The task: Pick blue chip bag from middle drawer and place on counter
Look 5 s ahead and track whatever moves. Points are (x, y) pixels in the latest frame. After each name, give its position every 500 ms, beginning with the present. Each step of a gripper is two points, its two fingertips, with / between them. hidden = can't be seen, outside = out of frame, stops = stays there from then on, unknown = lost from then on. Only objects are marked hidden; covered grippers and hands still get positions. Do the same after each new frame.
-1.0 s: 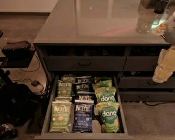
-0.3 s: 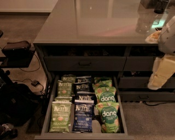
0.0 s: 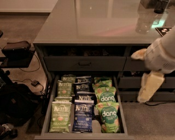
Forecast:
robot gripper: (132, 57)/(140, 101) (115, 79)/(121, 118) (104, 92)/(104, 128) (97, 92)/(94, 124) (97, 90)/(92, 121) (96, 90)/(91, 120) (93, 92)/(88, 121) (89, 93)/(85, 122) (87, 95)/(84, 123) (87, 97)/(84, 124) (86, 99)/(83, 125)

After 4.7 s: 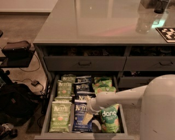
blue Kettle chip bag: (83, 116) (83, 116) (83, 117) (83, 117) (82, 118) (82, 119) (83, 119) (84, 119) (84, 119) (86, 113) (88, 102)
robot gripper: (86, 97)/(84, 124) (85, 99)/(82, 125) (84, 101)/(80, 127) (83, 103)/(79, 126) (81, 107)/(79, 121) (79, 111)/(79, 117) (79, 112)/(79, 115) (80, 111)/(80, 114) (81, 110)/(81, 113) (83, 104)/(83, 107) (86, 94)/(86, 96)

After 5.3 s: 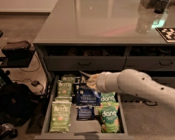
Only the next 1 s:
blue Kettle chip bag: (89, 91) (89, 79) (90, 71)
robot gripper: (87, 82)/(87, 84) (87, 69)/(87, 72) (86, 60)/(86, 63)

